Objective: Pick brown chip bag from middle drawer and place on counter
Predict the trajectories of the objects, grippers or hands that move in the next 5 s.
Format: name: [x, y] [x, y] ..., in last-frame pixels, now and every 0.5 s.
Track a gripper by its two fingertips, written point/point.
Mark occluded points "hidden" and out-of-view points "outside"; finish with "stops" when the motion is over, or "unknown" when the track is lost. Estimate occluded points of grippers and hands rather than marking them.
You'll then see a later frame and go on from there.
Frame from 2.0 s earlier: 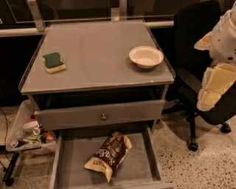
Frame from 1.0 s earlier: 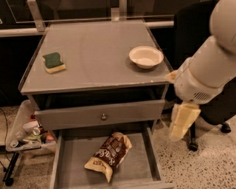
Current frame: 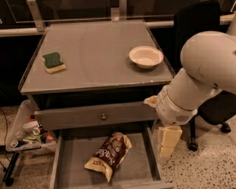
robot gripper: [144, 102]/[164, 159] [139, 107]/[158, 163] [126, 121]/[139, 173] [121, 125]/[133, 174] [115, 128]/[128, 174] [109, 131]/[122, 175] [102, 134]/[117, 175] [101, 134]/[116, 174] [101, 136]/[116, 173] [101, 137]/[115, 174] [101, 138]/[115, 174]

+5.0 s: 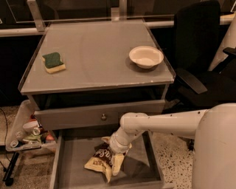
robot gripper: [101, 138]/[115, 174] [98, 140]/[112, 175] [94, 142]/[110, 176] [91, 144]/[107, 176] [91, 147]/[105, 174] [92, 151]/[101, 169] [94, 157]/[97, 162] [94, 157]/[97, 162] [95, 158]/[97, 162] [97, 155]/[99, 159] [100, 153]/[102, 157]

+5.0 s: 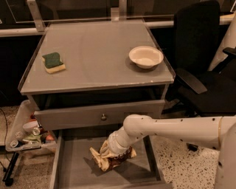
brown chip bag: [111, 155] [108, 153] [106, 151] [105, 149] [103, 145] [101, 142] [100, 139] [103, 129] [104, 120] [104, 111] [103, 107]
robot gripper: [100, 153]/[102, 157] [101, 146]/[103, 150] [101, 142]/[103, 146] [100, 139]/[102, 144] [97, 135]/[99, 140] [95, 131]/[96, 136] [93, 127]/[95, 133] [96, 116]/[98, 121] [96, 106]/[98, 111] [96, 96]/[98, 101] [96, 92]/[98, 97]

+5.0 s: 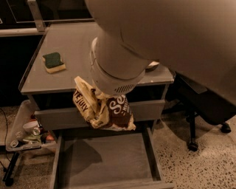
brown chip bag: [103, 107] [103, 108] [102, 101] [100, 92] [99, 82] [100, 76] [102, 71] [102, 44] [97, 37] [94, 33] [94, 36]
robot gripper: [96, 92]/[98, 97] [96, 92]/[98, 97] [95, 85]/[98, 91] [95, 76]/[97, 81] [94, 66]/[97, 72] [94, 57]/[97, 63] [94, 49]/[97, 55] [95, 21]/[97, 27] [89, 10]/[92, 16] [86, 4]/[89, 9] [88, 8]/[90, 13]

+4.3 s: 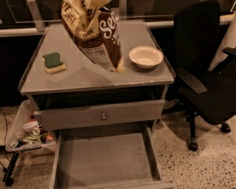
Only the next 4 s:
brown chip bag: [94, 32] [94, 35] [95, 38] [95, 41] [95, 46] [95, 50] [96, 51] [96, 57] [94, 68]
robot gripper: [86, 3]/[88, 8] [87, 7]/[90, 12] [89, 11]/[91, 16] [90, 17]/[92, 22] [89, 26]/[91, 30] [88, 34]/[90, 39] [87, 37]/[89, 41] [84, 30]/[92, 49] [80, 8]/[97, 62]

